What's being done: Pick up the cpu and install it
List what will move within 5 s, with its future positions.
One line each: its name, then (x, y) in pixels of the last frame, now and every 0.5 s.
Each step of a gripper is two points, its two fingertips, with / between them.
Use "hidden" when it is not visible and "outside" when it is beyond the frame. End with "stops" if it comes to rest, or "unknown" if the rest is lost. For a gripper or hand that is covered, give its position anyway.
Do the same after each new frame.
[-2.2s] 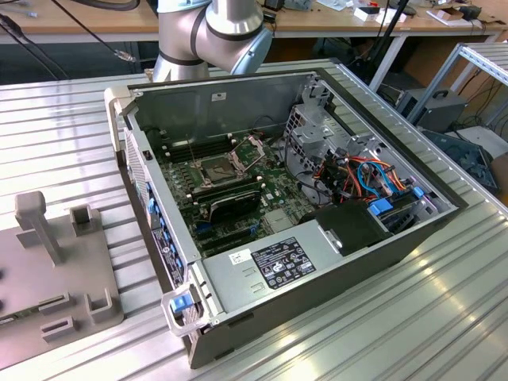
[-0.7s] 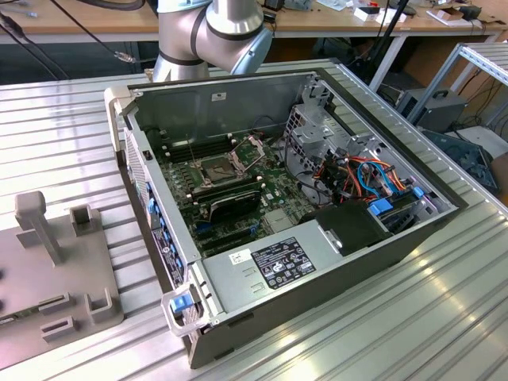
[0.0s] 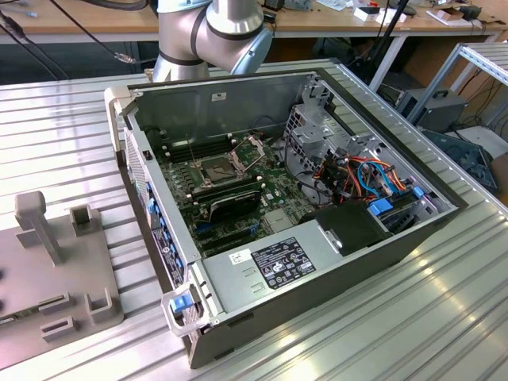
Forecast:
gripper: outside outside outside outside outside outside outside outside (2, 191)/outside (8, 190)/outside (16, 188)/outside

